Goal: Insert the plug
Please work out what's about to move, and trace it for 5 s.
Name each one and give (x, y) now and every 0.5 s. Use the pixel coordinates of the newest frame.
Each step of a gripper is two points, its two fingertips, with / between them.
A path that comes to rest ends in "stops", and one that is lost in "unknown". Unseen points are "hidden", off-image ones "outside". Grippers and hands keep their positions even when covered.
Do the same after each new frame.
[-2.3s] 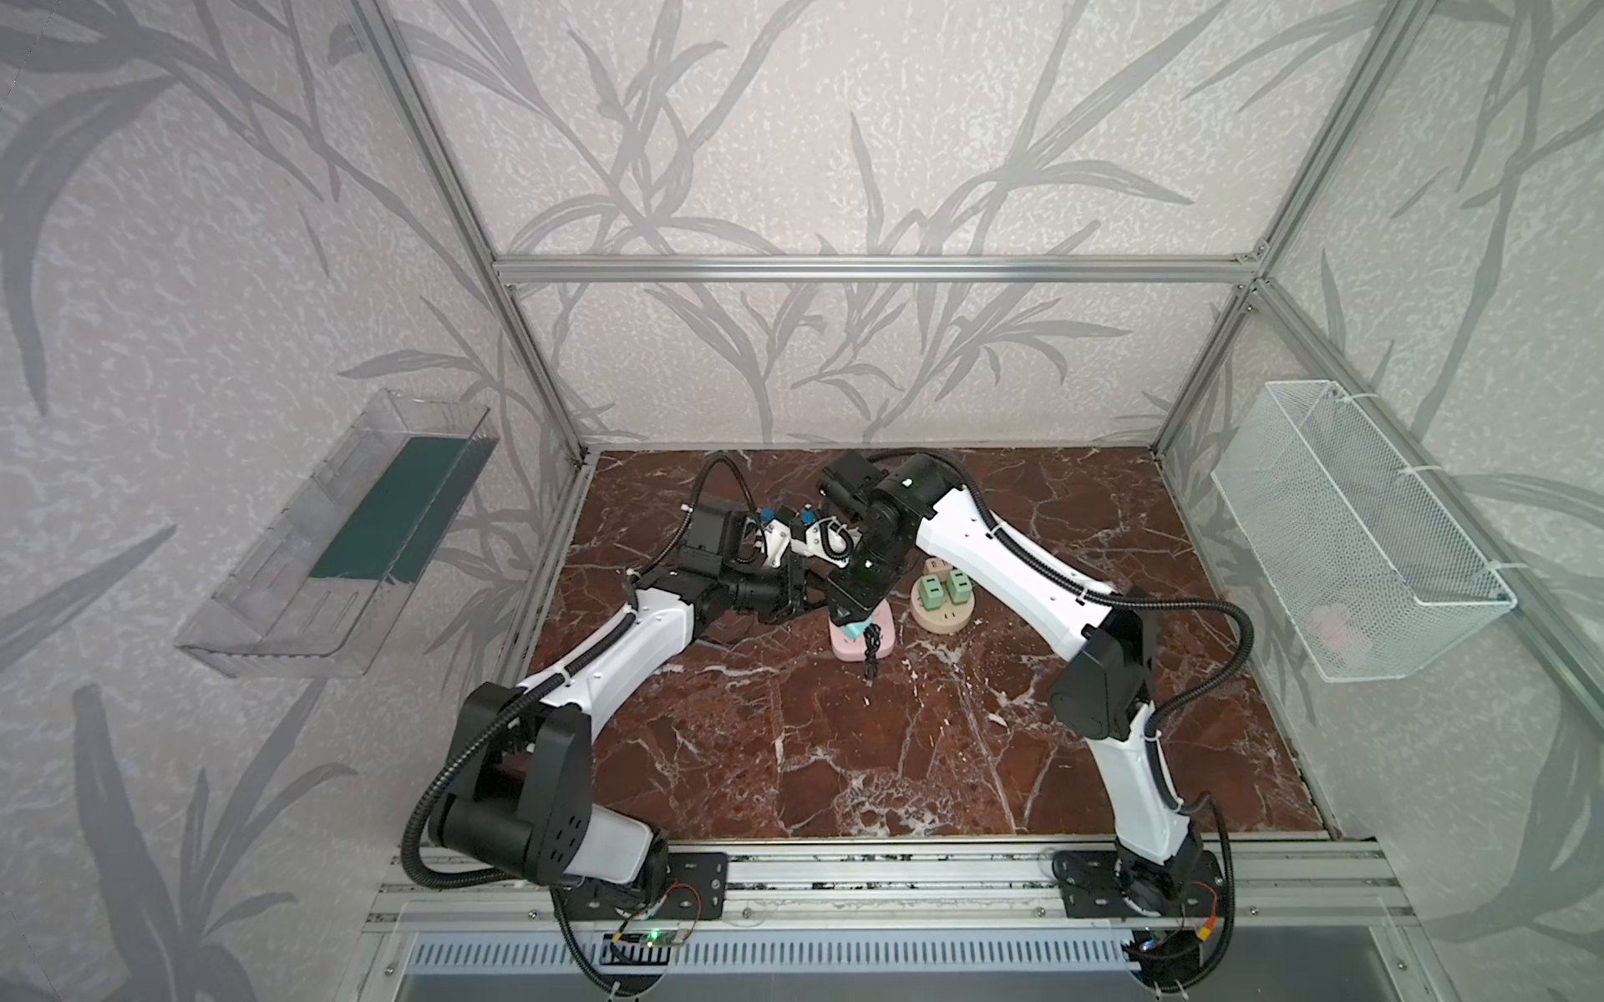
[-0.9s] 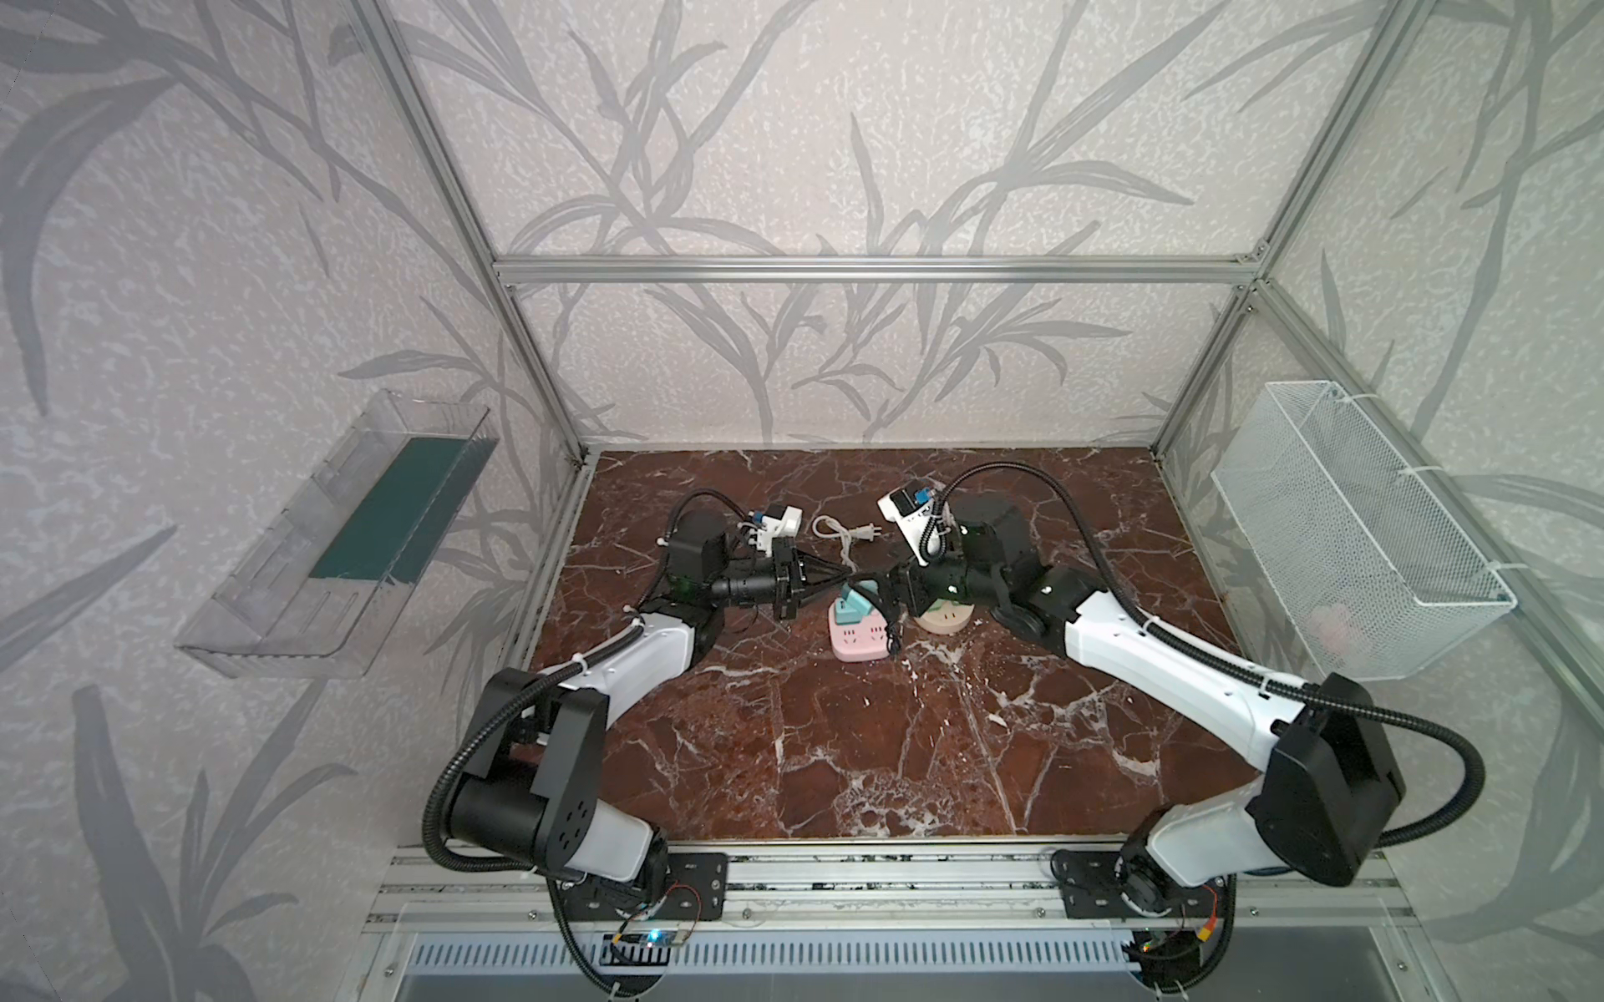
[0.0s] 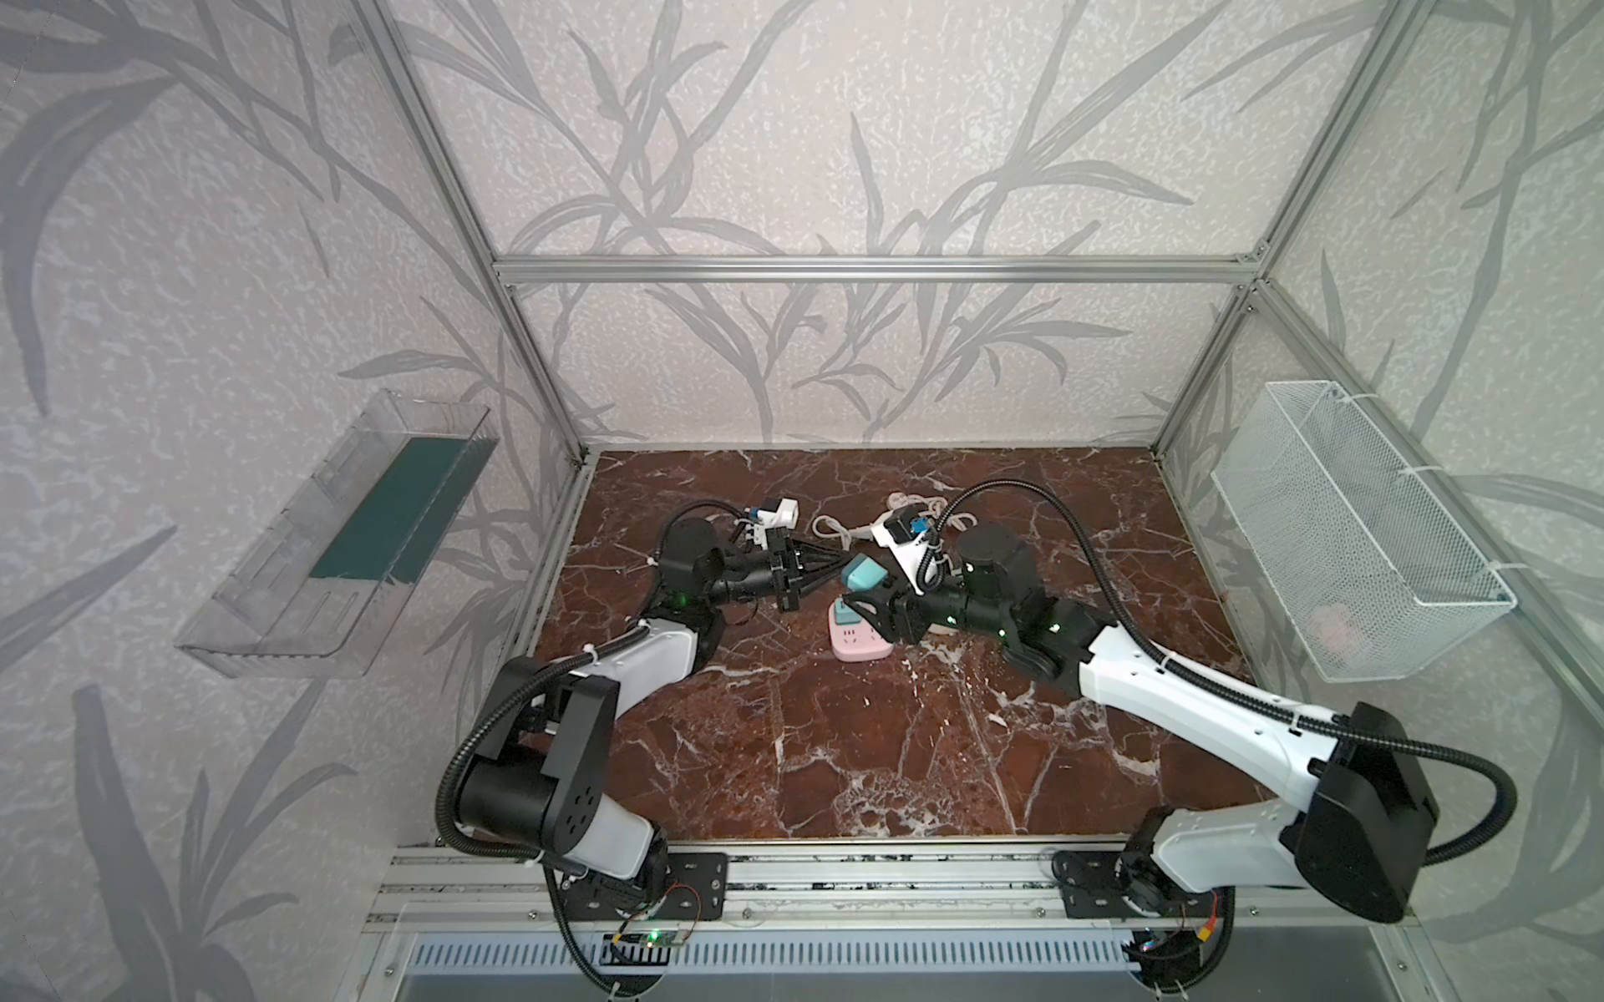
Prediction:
teal plug adapter: (865, 576) (866, 568) (866, 564) (867, 555) (870, 538) (870, 582) (876, 595) (882, 604) (882, 614) stops
robot's left gripper: (849, 561)/(849, 561) (849, 556)/(849, 556) (847, 556)/(847, 556) (842, 579)/(839, 541) (725, 537)/(777, 516) (707, 578)/(764, 563) stops
robot's right gripper: (846, 596)/(872, 565) (846, 584)/(871, 557) (852, 577)/(869, 558) (856, 570)/(873, 554) (861, 545)/(883, 536) (853, 582)/(876, 576) (859, 590)/(882, 586) (871, 604)/(894, 600) (871, 613)/(895, 609) stops

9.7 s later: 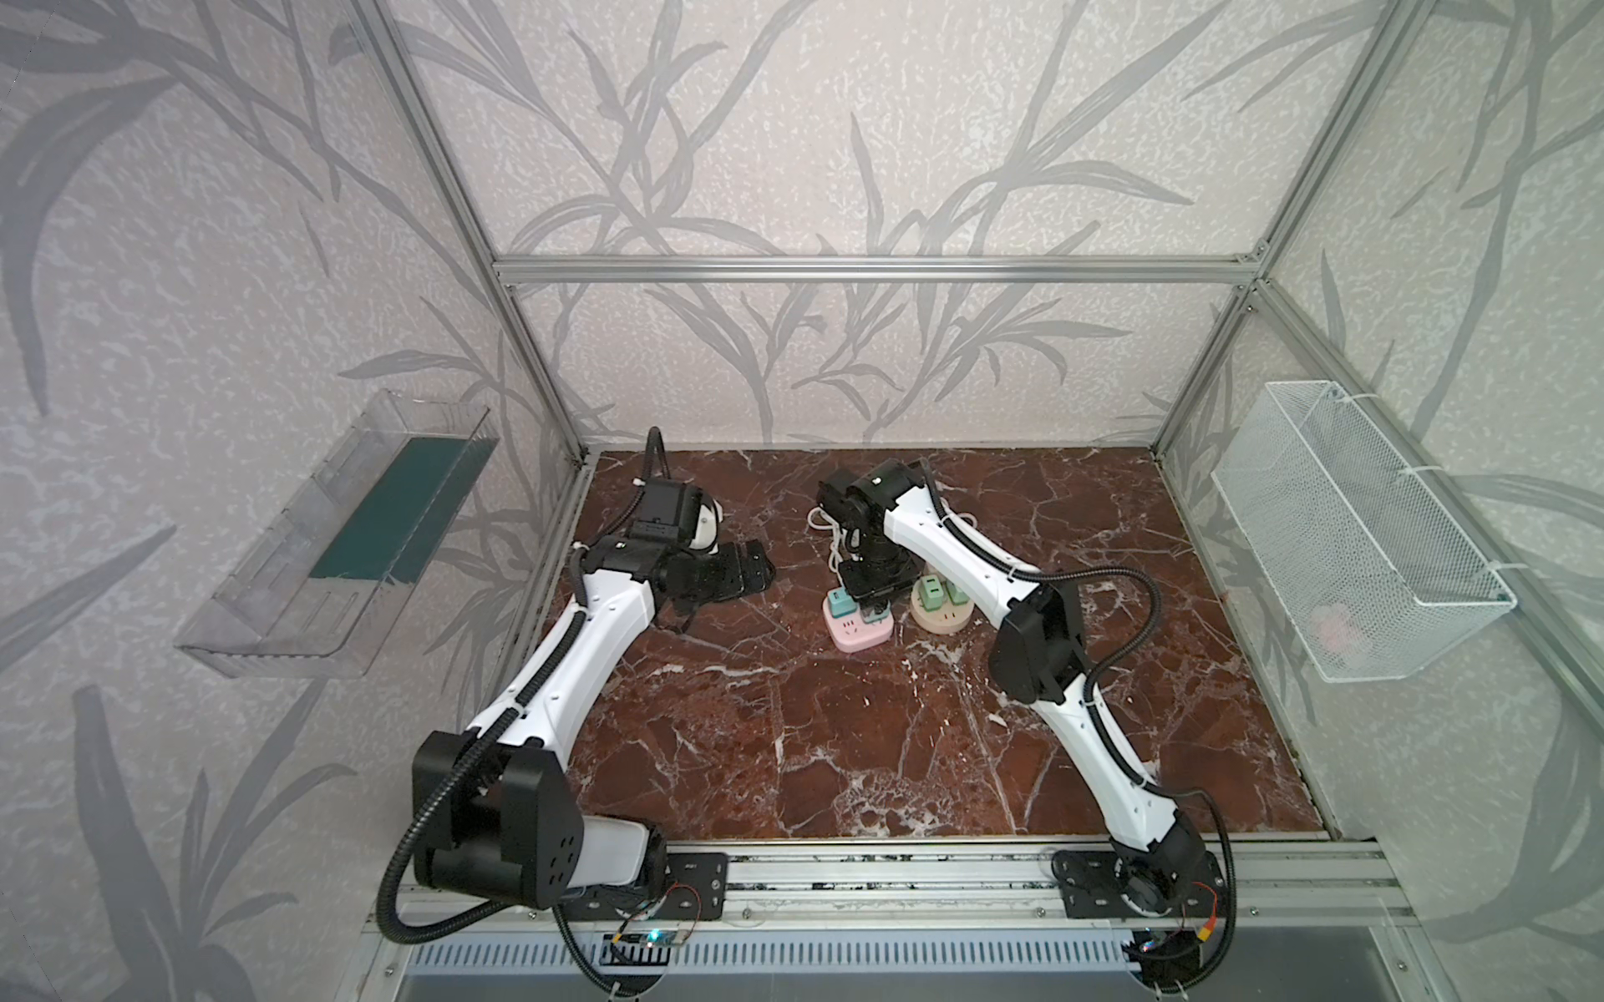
robot's left gripper: (721, 589)/(775, 572) (721, 589)/(775, 572) (722, 589)/(776, 573) (725, 591)/(778, 574) (721, 587)/(775, 570) (704, 582)/(761, 566) (634, 634)/(693, 607) (585, 628)/(646, 601) (618, 598)/(678, 584) stops
robot's right gripper: (866, 611)/(885, 604) (865, 609)/(885, 602) (863, 605)/(883, 599) (861, 605)/(882, 601) (847, 612)/(873, 608) (869, 600)/(917, 587) (922, 581)/(985, 560) (952, 602)/(1013, 576) (1019, 574)/(1083, 561) (1048, 593)/(1108, 591) (1024, 584)/(1082, 574)

